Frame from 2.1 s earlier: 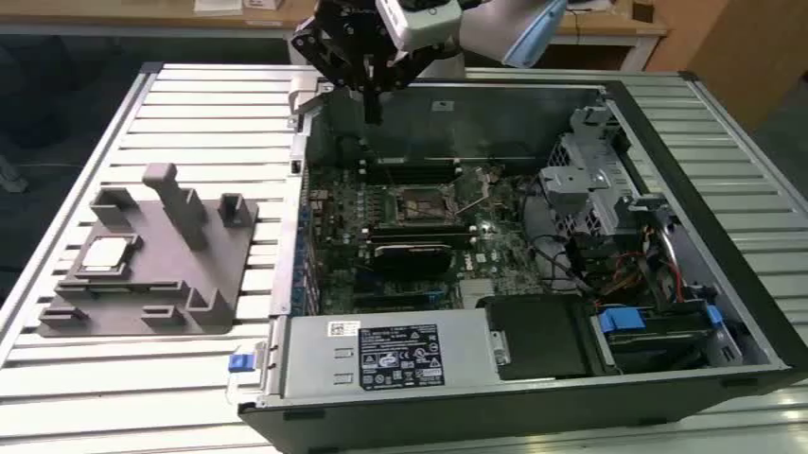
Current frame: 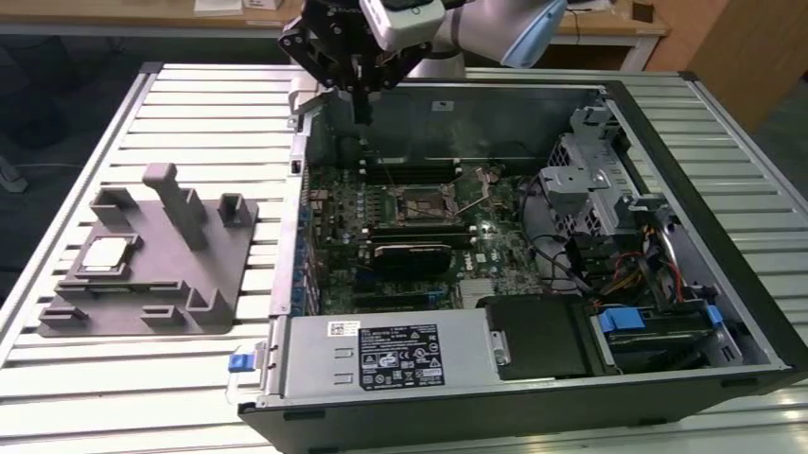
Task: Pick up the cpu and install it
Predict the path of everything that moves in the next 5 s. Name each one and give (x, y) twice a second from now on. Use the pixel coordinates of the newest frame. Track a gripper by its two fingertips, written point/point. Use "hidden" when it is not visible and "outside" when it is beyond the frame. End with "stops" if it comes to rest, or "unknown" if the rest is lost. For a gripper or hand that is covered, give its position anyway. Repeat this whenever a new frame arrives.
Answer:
gripper: (362, 118)/(362, 118) (357, 118)/(357, 118) (354, 118)/(354, 118) (351, 118)/(350, 118) (345, 118)/(345, 118) (338, 118)/(337, 118) (330, 118)/(329, 118) (322, 118)/(322, 118) (315, 118)/(314, 118) (307, 118)/(307, 118) (299, 118)/(299, 118)

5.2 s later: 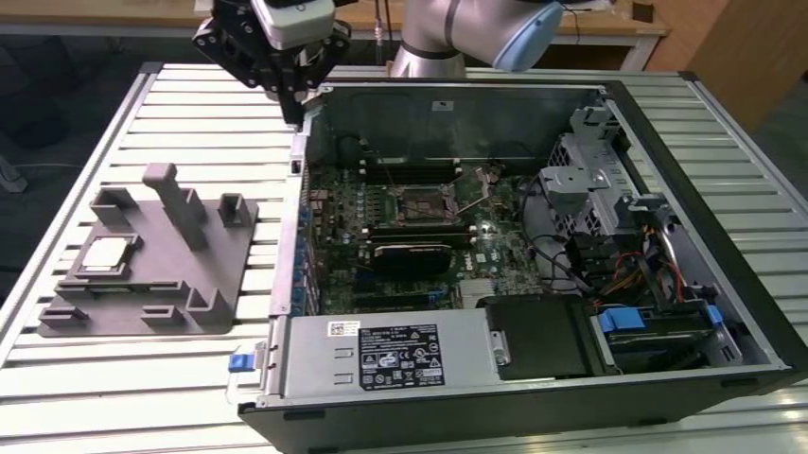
gripper: (296, 118)/(295, 118) (286, 118)/(285, 118) (276, 118)/(275, 118) (266, 118)/(265, 118) (255, 118)/(255, 118) (245, 118)/(244, 118) (235, 118)/(234, 118) (226, 118)/(226, 118) (219, 118)/(218, 118) (207, 118)/(207, 118) (197, 118)/(197, 118)

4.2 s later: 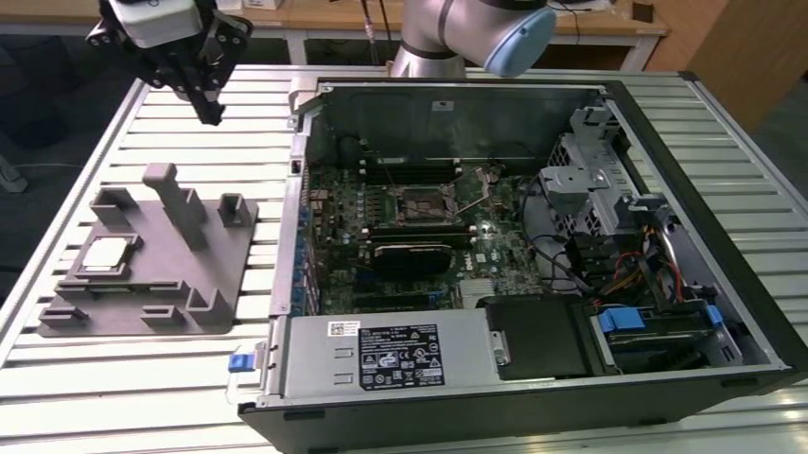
gripper: (214, 118)/(213, 118) (203, 118)/(202, 118) (194, 118)/(193, 118) (184, 118)/(184, 118) (175, 118)/(174, 118) (167, 120)/(166, 120) (158, 121)/(158, 121) (150, 123)/(149, 123) (142, 125)/(141, 125) (135, 128)/(135, 128) (131, 132)/(130, 132)

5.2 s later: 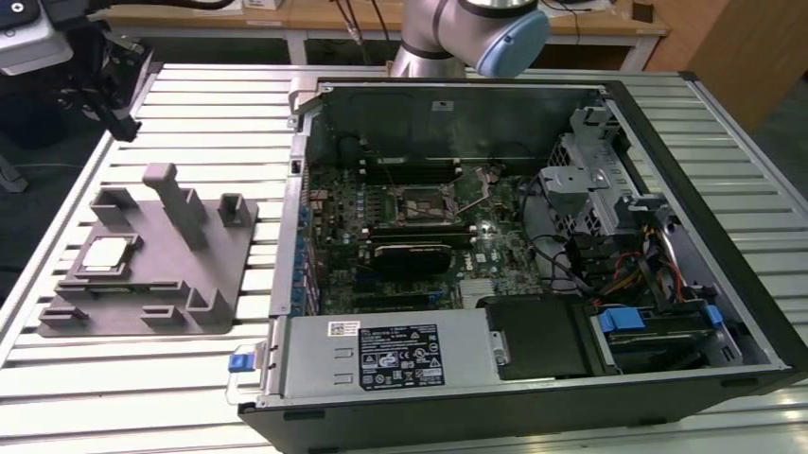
gripper: (130, 134)/(129, 134) (129, 141)/(129, 141) (125, 147)/(125, 147) (119, 153)/(119, 153) (114, 159)/(114, 159) (111, 165)/(111, 165) (111, 171)/(111, 171) (110, 178)/(110, 178) (109, 183)/(108, 183) stops

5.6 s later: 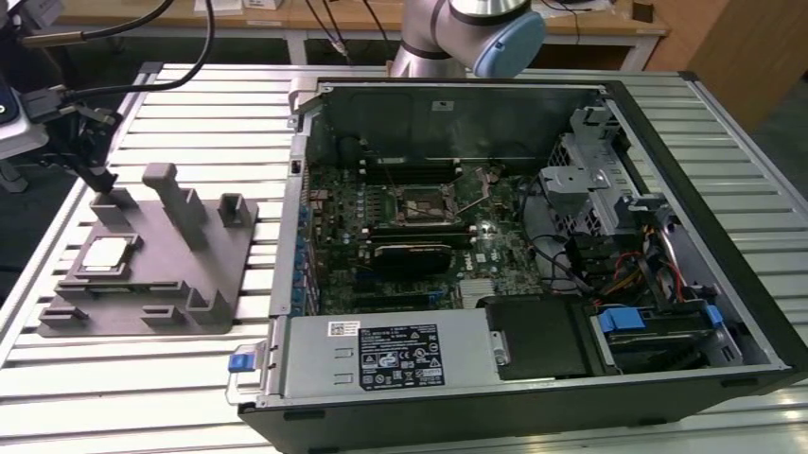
gripper: (107, 185)/(107, 185) (106, 186)/(105, 186) (103, 188)/(103, 188) (102, 192)/(102, 192) (101, 196)/(101, 196) (102, 199)/(102, 199) (103, 202)/(103, 202) (104, 207)/(103, 207) (101, 210)/(100, 210) (97, 213)/(97, 213) (96, 218)/(95, 218)

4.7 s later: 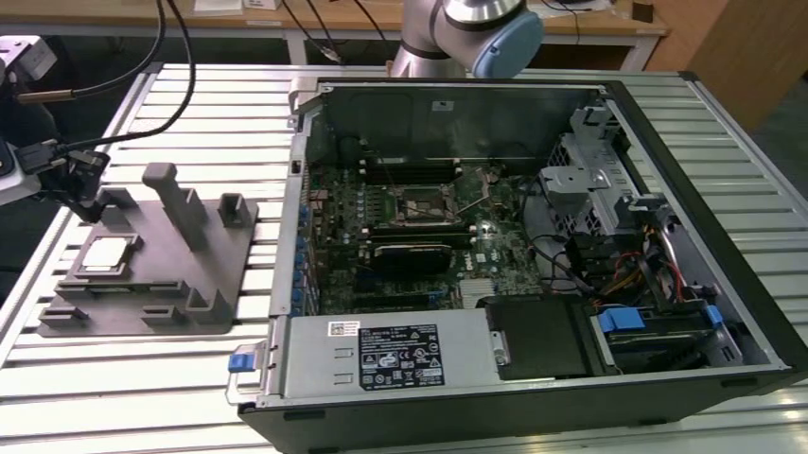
gripper: (96, 215)/(96, 215) (96, 220)/(96, 220) (98, 226)/(97, 226) (100, 231)/(99, 231) (100, 234)/(99, 234) (100, 237)/(100, 237) (102, 240)/(102, 240) (104, 243)/(104, 243) stops

